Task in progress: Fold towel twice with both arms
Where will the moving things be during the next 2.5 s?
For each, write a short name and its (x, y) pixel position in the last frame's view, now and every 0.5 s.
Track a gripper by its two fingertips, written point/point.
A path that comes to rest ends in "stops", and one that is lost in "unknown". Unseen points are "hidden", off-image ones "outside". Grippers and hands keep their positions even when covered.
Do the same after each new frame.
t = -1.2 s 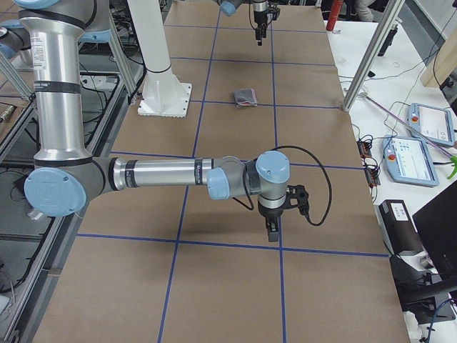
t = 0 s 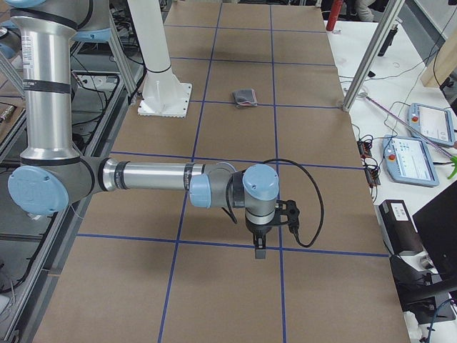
robot's right gripper: (257, 227)/(259, 254) (267, 215)/(271, 240) (265, 217)/(268, 242) (263, 220)/(266, 245) stops

